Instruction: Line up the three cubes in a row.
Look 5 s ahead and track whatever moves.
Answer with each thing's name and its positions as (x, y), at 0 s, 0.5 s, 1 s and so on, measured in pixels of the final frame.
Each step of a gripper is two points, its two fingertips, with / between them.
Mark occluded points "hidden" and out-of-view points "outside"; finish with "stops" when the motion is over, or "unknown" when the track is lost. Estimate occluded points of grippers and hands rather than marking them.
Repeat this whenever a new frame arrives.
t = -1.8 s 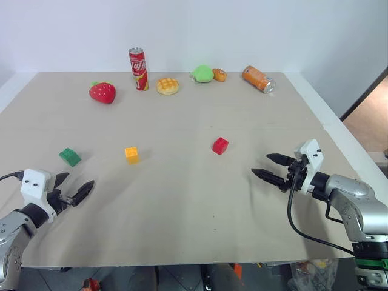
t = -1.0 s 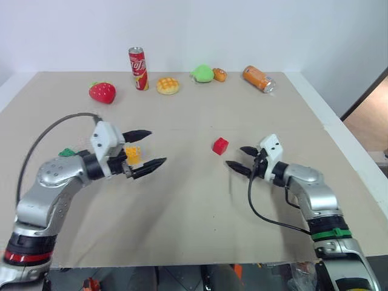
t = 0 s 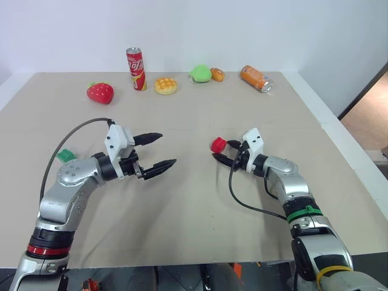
red cube: (218, 145) (218, 159) (218, 173) (220, 179) (221, 174) (216, 173) (216, 173) (218, 173) (223, 174) stops
green cube: (67, 158) (66, 158) (65, 159) (65, 159) (64, 159) (63, 160) (62, 160) (66, 159) (72, 156) (74, 155) (82, 153)
left gripper: (163, 135)/(177, 159) (156, 145)/(167, 170) (149, 156)/(157, 181) (144, 163)/(152, 189) (141, 164)/(150, 189) (130, 161)/(142, 182) (98, 156)/(116, 164) (67, 161)/(92, 159) (50, 168)/(80, 165) (59, 159)/(88, 157) (77, 152)/(103, 151)
right gripper: (226, 141)/(212, 154) (225, 155)/(215, 168) (223, 168)/(218, 181) (224, 173)/(222, 186) (225, 170)/(222, 182) (222, 162)/(219, 176) (233, 132)/(226, 152) (222, 127)/(215, 149) (198, 146)/(192, 169) (200, 148)/(194, 170) (202, 148)/(195, 170)

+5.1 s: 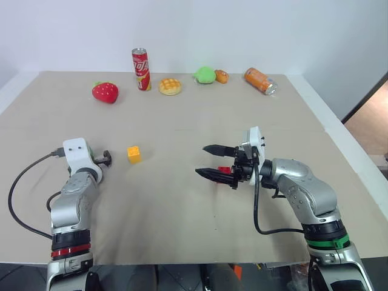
green cube: (84, 152) (80, 152) (61, 118) (147, 115) (183, 151) (185, 167) (188, 171) (191, 172) stops
left gripper: (81, 152)/(106, 151) (76, 152)/(90, 152) (57, 118)/(71, 118) (144, 114)/(156, 120) (181, 148)/(190, 159) (183, 162)/(190, 175) (187, 166)/(193, 179) (190, 168)/(196, 181) (194, 162)/(197, 181) (192, 157)/(193, 180) (162, 150)/(171, 169)
right gripper: (202, 148)/(195, 170) (205, 150)/(197, 172) (211, 149)/(203, 169) (241, 152)/(234, 174) (247, 158)/(238, 179) (245, 158)/(235, 179) (244, 159)/(234, 179) (243, 160)/(232, 180) (241, 156)/(231, 177) (238, 154)/(229, 175) (232, 150)/(223, 172)

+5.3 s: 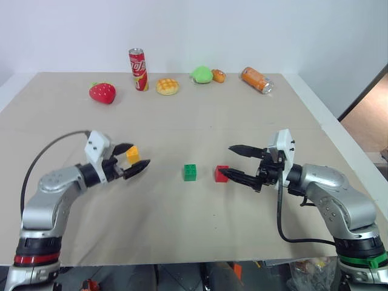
yellow cube: (132, 155) (138, 153) (141, 153) (143, 150) (142, 150) (142, 150) (143, 150) (143, 150) (143, 150) (140, 148) (136, 145)
left gripper: (134, 145)/(150, 159) (126, 149)/(147, 157) (124, 147)/(148, 152) (127, 151)/(149, 155) (129, 148)/(150, 153) (132, 144)/(152, 150) (133, 144)/(155, 152) (138, 142)/(159, 152) (139, 141)/(160, 153) (134, 142)/(155, 154) (128, 145)/(149, 154)
right gripper: (228, 147)/(218, 169) (220, 145)/(209, 168) (217, 147)/(207, 171) (217, 148)/(207, 171) (217, 149)/(207, 172) (218, 149)/(207, 172) (218, 149)/(207, 172) (219, 150)/(209, 173) stops

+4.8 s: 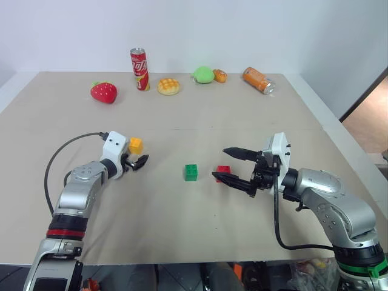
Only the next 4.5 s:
yellow cube: (136, 145) (137, 145) (137, 147) (130, 150) (146, 175) (152, 169) (156, 170) (161, 172) (162, 173) (158, 173)
left gripper: (127, 144)/(149, 155) (129, 145)/(149, 153) (132, 145)/(146, 150) (125, 149)/(139, 156) (145, 170)/(154, 182) (152, 162)/(159, 176) (156, 164)/(163, 178) (160, 165)/(168, 179) (160, 165)/(164, 183) (146, 164)/(148, 187)
right gripper: (222, 150)/(212, 173) (221, 150)/(211, 173) (222, 150)/(212, 173) (224, 152)/(215, 175) (229, 160)/(222, 185) (232, 160)/(224, 184) stops

